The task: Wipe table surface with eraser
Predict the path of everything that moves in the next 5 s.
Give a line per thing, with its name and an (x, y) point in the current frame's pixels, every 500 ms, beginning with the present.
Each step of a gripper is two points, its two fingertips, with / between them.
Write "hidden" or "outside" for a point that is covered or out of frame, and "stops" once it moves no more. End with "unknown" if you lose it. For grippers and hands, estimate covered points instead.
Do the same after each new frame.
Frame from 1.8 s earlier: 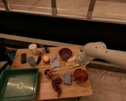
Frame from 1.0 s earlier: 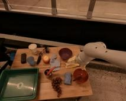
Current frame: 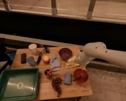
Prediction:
robot's right gripper: (70, 61)/(83, 68) (70, 60)/(83, 66) (62, 53)/(76, 57) (48, 51)/(62, 53) (36, 54)/(50, 54) (36, 54)/(50, 54) (31, 51)/(45, 50) (22, 49)/(35, 47) (16, 49)/(29, 47) (15, 50)/(29, 49) (13, 52)/(26, 51)

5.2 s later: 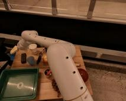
blue plastic cup: (31, 61) (31, 61) (31, 61) (31, 61) (31, 61) (32, 63) (31, 63) (32, 63) stops
robot's right gripper: (13, 52)/(26, 51) (12, 55)/(25, 53) (13, 58)/(26, 56) (15, 59)/(27, 57) (15, 58)/(28, 57) (16, 59)/(28, 58) (16, 59)/(28, 58) (15, 60)/(28, 58) (17, 60)/(28, 59) (22, 60)/(25, 60) (22, 59)/(25, 59)

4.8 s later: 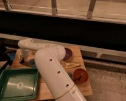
black eraser: (22, 59) (22, 59) (27, 58) (24, 59) (21, 59) (24, 64) (24, 59) (20, 58) (21, 61) (21, 60) (20, 58)
robot's right gripper: (22, 60)/(25, 59) (23, 60)/(25, 60) (27, 59)/(30, 59) (27, 56)/(29, 56) (22, 60)/(24, 60) (24, 64)/(26, 64) (27, 58)/(30, 58) (23, 57)/(25, 57) (22, 61)/(24, 61) (28, 59)/(31, 59) (24, 56)/(26, 56)

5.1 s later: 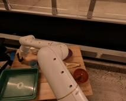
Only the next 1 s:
black eraser: (19, 57) (23, 58) (26, 59)
robot's right gripper: (22, 57)/(25, 57) (21, 61)/(24, 61) (29, 60)/(31, 60)

